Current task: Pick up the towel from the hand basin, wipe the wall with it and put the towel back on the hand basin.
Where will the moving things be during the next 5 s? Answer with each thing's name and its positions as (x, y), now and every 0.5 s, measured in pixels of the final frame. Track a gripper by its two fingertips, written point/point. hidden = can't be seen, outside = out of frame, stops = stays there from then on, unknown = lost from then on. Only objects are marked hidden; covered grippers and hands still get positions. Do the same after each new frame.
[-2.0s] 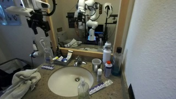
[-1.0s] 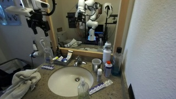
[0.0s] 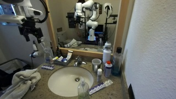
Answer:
white towel: (21, 84) (21, 84) (21, 84) (21, 84) (21, 84) (21, 84) (21, 84) (22, 83) (34, 70) (54, 46) (62, 25)
gripper: (40, 42)/(29, 41) (25, 56)/(15, 54) (22, 67)/(13, 65) (25, 77)/(16, 74) (29, 78)/(20, 75) (32, 75)/(28, 74) (30, 75)/(29, 74) (32, 73)/(31, 72) (38, 57)/(37, 57) (50, 33)/(49, 33) (58, 6)/(58, 7)

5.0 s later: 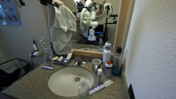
white towel: (62, 25) (82, 14) (93, 5) (96, 1) (93, 1) (106, 0) (122, 0) (134, 0) (137, 0) (134, 0) (135, 0)
gripper: (58, 6)/(58, 7) outside outside outside outside outside outside outside outside outside outside

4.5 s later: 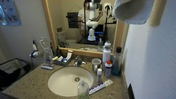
white towel: (134, 0) (135, 0) (135, 0) (140, 1) (146, 3) (147, 8) (146, 16) (141, 14) (141, 3) (136, 0) (134, 0)

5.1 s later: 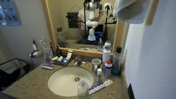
white towel: (134, 0) (138, 1) (142, 1) (144, 3) (142, 6) (141, 9) (133, 11) (114, 10) (96, 10) (68, 17) (42, 25)

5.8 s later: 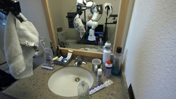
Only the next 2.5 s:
white towel: (21, 45) (21, 51) (12, 59) (9, 57) (17, 63) (25, 71)
gripper: (22, 21)/(20, 21) (18, 30)/(16, 31) (8, 38)/(6, 39) (2, 36)/outside (12, 37)/(10, 38) (20, 39)/(14, 41)

